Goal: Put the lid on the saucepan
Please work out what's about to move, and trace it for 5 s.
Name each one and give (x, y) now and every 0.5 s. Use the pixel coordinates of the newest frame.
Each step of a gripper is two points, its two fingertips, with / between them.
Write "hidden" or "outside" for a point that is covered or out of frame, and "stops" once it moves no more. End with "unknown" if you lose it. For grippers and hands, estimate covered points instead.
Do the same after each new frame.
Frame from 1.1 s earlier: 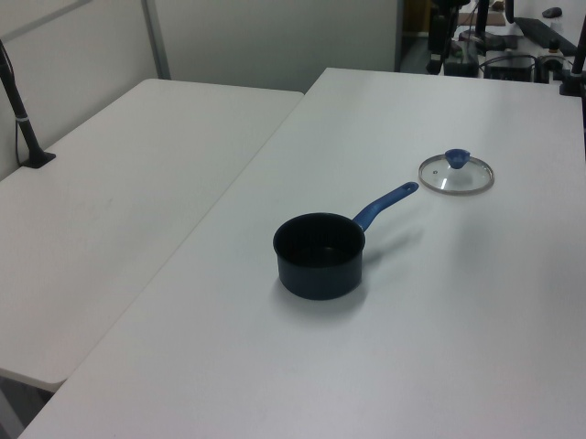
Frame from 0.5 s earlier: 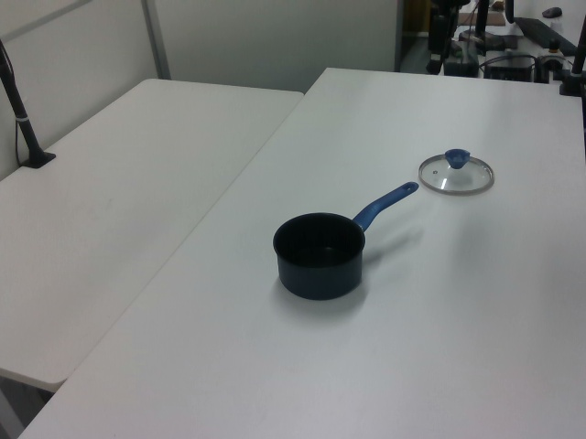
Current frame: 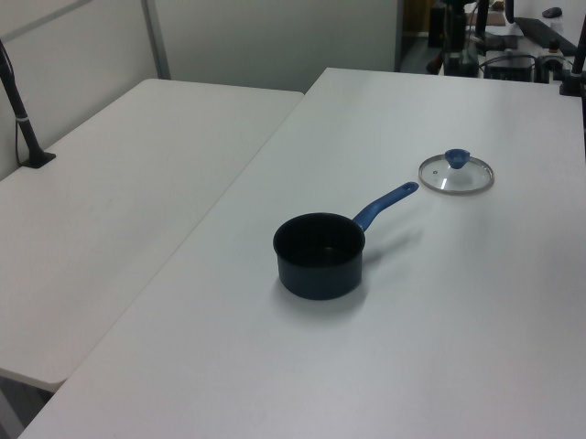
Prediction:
glass lid with blue knob: (456, 173) (456, 173) (456, 173) (455, 170) (441, 145) (390, 126) (333, 184) (320, 234) stops
gripper: (449, 53)/(452, 70) (463, 94)/(471, 112) (454, 142)/(454, 162) (458, 156)/(456, 172) (454, 139)/(449, 150) (390, 108)/(382, 116) (331, 187)/(319, 196) (322, 232)/(309, 242) (328, 218)/(300, 238) (385, 104)/(358, 121) (449, 50)/(428, 65)

